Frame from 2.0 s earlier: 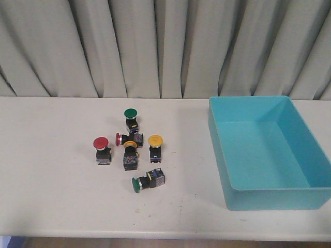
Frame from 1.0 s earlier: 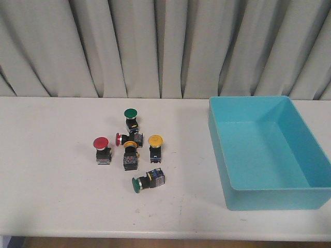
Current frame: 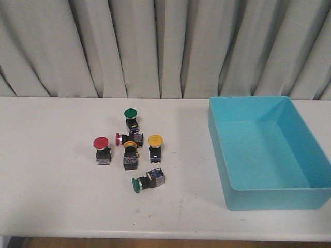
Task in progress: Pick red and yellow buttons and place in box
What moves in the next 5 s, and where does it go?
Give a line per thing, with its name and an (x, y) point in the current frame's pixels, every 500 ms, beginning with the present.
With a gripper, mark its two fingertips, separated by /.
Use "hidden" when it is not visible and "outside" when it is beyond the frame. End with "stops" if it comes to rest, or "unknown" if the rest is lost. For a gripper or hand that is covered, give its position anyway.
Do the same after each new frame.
red push button: (102, 151) (102, 151) (102, 151) (102, 151) (102, 151) (102, 151) (102, 151) (102, 151) (105, 143) (119, 117) (167, 123)
robot's left gripper: outside outside (46, 51)/(64, 54) (79, 93)/(94, 95) (93, 109)/(108, 113) (95, 124)/(110, 128) (99, 138)/(113, 142) (101, 143)/(112, 146) (106, 136)/(113, 138) (119, 106)/(122, 105) (167, 110)/(169, 110)
robot's right gripper: outside outside outside outside outside outside outside outside outside (255, 148)/(276, 127) (249, 132)/(263, 92)

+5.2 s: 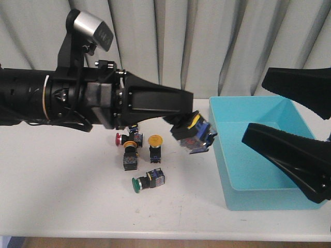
red push button: (187, 125) (215, 111) (224, 100) (230, 91) (230, 91) (230, 91) (230, 91) (262, 35) (276, 75) (262, 114) (243, 144)
robot's left gripper: (185, 104)/(188, 103) (211, 92)/(216, 87) (222, 75)/(225, 66) (223, 73)/(224, 63) (223, 72)/(224, 62) (222, 72)/(224, 63) (227, 74)/(236, 71) (216, 106)/(228, 116) (209, 119)/(219, 133) (205, 141)/(211, 151) (205, 147)/(209, 155)
robot's right gripper: (250, 129)/(264, 88) (250, 131)/(264, 89) (250, 128)/(265, 87) (246, 125)/(258, 88) (247, 124)/(257, 91) (249, 117)/(254, 98) (248, 118)/(254, 99) (271, 61)/(282, 47) (294, 71)/(308, 69) (251, 131)/(260, 131) (245, 135)/(260, 135)

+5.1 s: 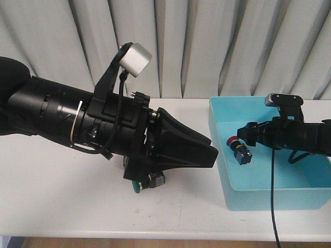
robot's left gripper: (205, 146)/(209, 155) (179, 127)/(182, 134) (106, 115)/(109, 118) (92, 98)/(99, 99) (109, 51)/(122, 55) (144, 87)/(154, 92) (152, 121)/(163, 127) (150, 130)/(161, 135) (151, 136)/(162, 141) (152, 141)/(161, 145) (155, 142)/(162, 145)
robot's right gripper: (243, 134)/(261, 134) (233, 86)/(249, 83) (255, 141)/(268, 115) (273, 148)/(289, 114) (276, 148)/(293, 116) (276, 152)/(292, 121) (275, 162)/(289, 129) stops

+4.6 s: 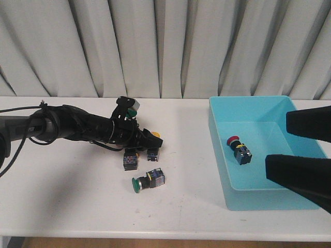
yellow push button: (154, 147) (158, 145) (164, 112) (149, 129) (153, 102) (155, 83) (154, 81) (154, 80) (206, 23) (261, 76) (257, 125)
robot's left gripper: (153, 141)/(160, 144) (158, 137)/(164, 140) (162, 91)/(166, 92) (140, 124)/(142, 128) (144, 87)/(145, 84) (143, 75)/(143, 69) (143, 73)/(143, 67) (144, 89)/(145, 84) (143, 103)/(146, 102) (135, 121)/(141, 126) (137, 120)/(139, 121)
robot's right gripper: (275, 163)/(289, 129) (275, 157)/(291, 125) (252, 111)/(267, 90) (192, 98)/(207, 69) (164, 100)/(184, 69) (155, 109)/(173, 83) (157, 107)/(167, 90) (157, 107)/(168, 91) (205, 46)/(222, 36) (270, 74)/(285, 73) (250, 139)/(262, 140)

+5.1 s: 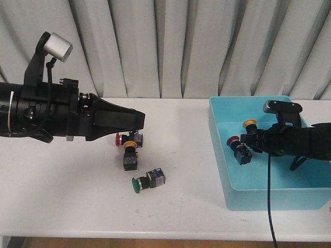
yellow push button: (254, 135) (255, 145) (266, 146) (270, 147) stops
robot's left gripper: (137, 120)/(139, 121) (135, 116)/(138, 117) (124, 102)/(127, 103) (87, 148)/(87, 148) (40, 162)/(40, 162) (41, 166)/(41, 166) (13, 180)/(13, 180) outside outside outside outside
robot's right gripper: (250, 142)/(261, 143) (245, 139)/(264, 140) (243, 71)/(248, 69) (281, 115)/(281, 115) (275, 168)/(275, 168) stops

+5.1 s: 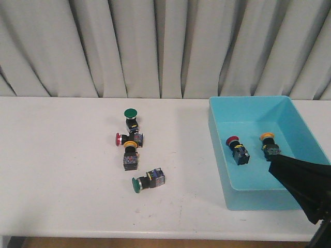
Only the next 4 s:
robot's right gripper: (275, 168)/(275, 168) (275, 168)/(275, 168) (275, 168)/(275, 168) (275, 168)/(275, 168) (275, 168)/(275, 168) (293, 208)/(293, 207) outside outside outside

